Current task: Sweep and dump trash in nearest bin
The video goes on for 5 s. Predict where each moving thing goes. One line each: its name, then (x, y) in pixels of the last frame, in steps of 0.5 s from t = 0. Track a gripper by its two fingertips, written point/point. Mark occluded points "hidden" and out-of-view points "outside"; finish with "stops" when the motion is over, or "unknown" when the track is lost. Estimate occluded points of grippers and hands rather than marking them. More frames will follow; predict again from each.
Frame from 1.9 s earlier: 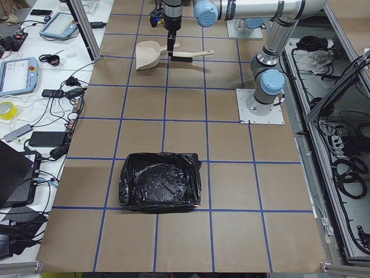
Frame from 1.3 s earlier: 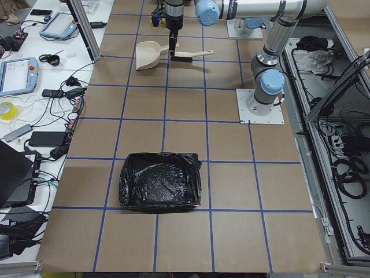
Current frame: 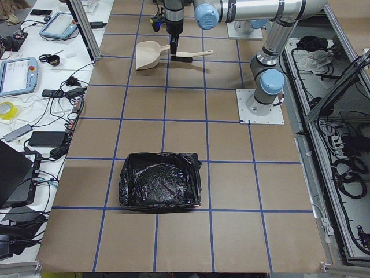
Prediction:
beige dustpan: (150, 54) (150, 54) (150, 54) (150, 54) (150, 54) (150, 54) (149, 55) (149, 55) (149, 52) (151, 34) (153, 17)
robot's left gripper: (174, 60)/(176, 49) (176, 61)/(178, 50) (183, 59)/(186, 48) (191, 54)/(193, 43) (194, 54)/(197, 44) (200, 54)/(203, 45) (201, 56)/(203, 46) (202, 58)/(205, 49) (203, 59)/(206, 50) (204, 60)/(206, 53) (205, 59)/(206, 56)
robot's right gripper: (170, 26)/(168, 18) (172, 40)/(170, 32) (171, 49)/(168, 41) (171, 53)/(169, 45) (171, 53)/(169, 46) (171, 52)/(169, 47) (172, 53)/(170, 48) (173, 52)/(172, 49) (170, 47)/(169, 44) (163, 22)/(161, 20) (164, 1)/outside

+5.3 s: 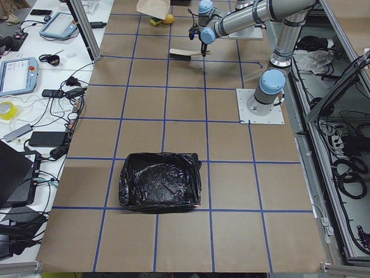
beige dustpan: (154, 6) (159, 2) (160, 1) (159, 2) (157, 3) (160, 5) (162, 7) (162, 9) stops
beige hand brush with black bristles: (184, 54) (170, 42) (163, 35) (159, 31) (157, 28) (161, 27) (166, 25) (165, 24) (164, 23) (163, 18) (162, 13)
yellow-orange potato-like lump: (168, 19) (168, 19) (168, 19) (167, 18) (167, 18) (167, 18) (167, 19) (167, 18) (167, 18) (163, 17) (159, 15)
pale yellow curved food piece: hidden (160, 16) (160, 16) (160, 16) (159, 16) (159, 17) (158, 17) (157, 18) (156, 19) (154, 18) (152, 17)
robot's left gripper: (204, 58)/(205, 55) (193, 46)/(193, 43) (178, 36)/(178, 33) (172, 30)/(171, 27) (175, 25)/(173, 22) (180, 23)/(178, 20) (184, 20)/(183, 17) (185, 21)/(184, 18) (180, 21)/(179, 18) (177, 18)/(176, 15) (178, 14)/(178, 11)

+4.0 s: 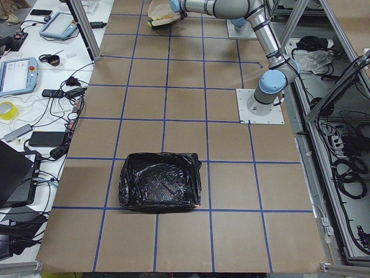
beige hand brush with black bristles: (164, 23) (163, 17) (162, 12) (161, 7) (154, 13) (146, 19) (143, 21) (142, 23) (141, 20) (144, 16) (147, 11)
yellow-green sponge: (152, 23) (150, 22) (148, 21) (146, 19) (146, 19) (146, 19) (146, 19) (146, 19) (146, 17) (148, 17) (150, 17)
yellow-orange potato-like lump: (166, 18) (163, 16) (159, 15) (155, 13) (153, 12) (150, 11) stops
pale yellow curved food piece: (156, 19) (154, 18) (152, 17) (149, 16) (148, 16) (148, 16) (147, 16) (146, 16) (147, 15) (150, 15) (154, 15)
robot's left gripper: (180, 21)/(179, 18) (177, 18)/(176, 15) (178, 14)/(178, 11) (181, 11)/(181, 8) (169, 16)/(169, 13) (163, 20)/(162, 17) (160, 22)/(159, 19) (159, 24)/(158, 21) (158, 24)/(158, 20) (166, 19)/(166, 15) (172, 11)/(172, 8)

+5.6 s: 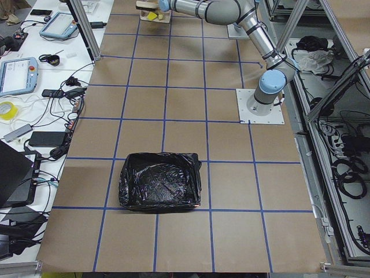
beige dustpan: (156, 12) (156, 12) (155, 12) (155, 12) (153, 9) (152, 7) (151, 5) hidden hidden hidden hidden
beige hand brush with black bristles: (150, 6) (151, 5) (154, 5) (155, 5) (150, 7) (145, 9) (148, 17) (161, 31) (174, 45) (180, 50) (185, 53)
yellow-green sponge: (152, 16) (154, 15) (157, 13) (160, 10) (159, 8) (157, 5) (157, 4) hidden hidden hidden hidden
pale yellow curved food piece: (158, 15) (158, 15) (158, 15) (158, 14) (159, 12) (160, 9) (161, 8) hidden hidden hidden hidden
robot's left gripper: (169, 10)/(168, 7) (169, 7)/(169, 3) outside outside outside outside (162, 13)/(161, 9) (173, 31)/(173, 28) (193, 46)/(193, 43) (202, 52)/(202, 50) (205, 53)/(205, 50)

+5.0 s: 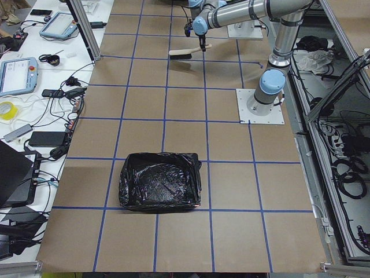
robot's left gripper: (205, 53)/(205, 50) (206, 53)/(206, 50) (205, 53)/(206, 50) (206, 56)/(206, 53) (206, 57)/(207, 54) (202, 56)/(204, 47) (187, 46)/(188, 37) (168, 46)/(169, 36) (161, 59)/(161, 47) (164, 61)/(166, 49) (168, 59)/(170, 47)

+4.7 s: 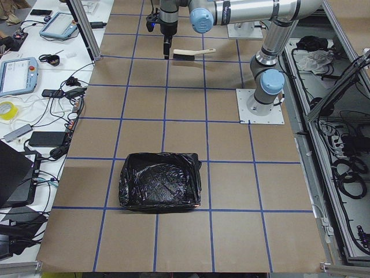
beige dustpan: hidden hidden hidden (132, 13) (135, 28) (139, 43) (142, 47) (145, 52) stops
robot's right gripper: outside outside outside (157, 3)/(155, 0) (157, 21)/(157, 18) (163, 44)/(163, 40) (169, 51)/(169, 48) stops

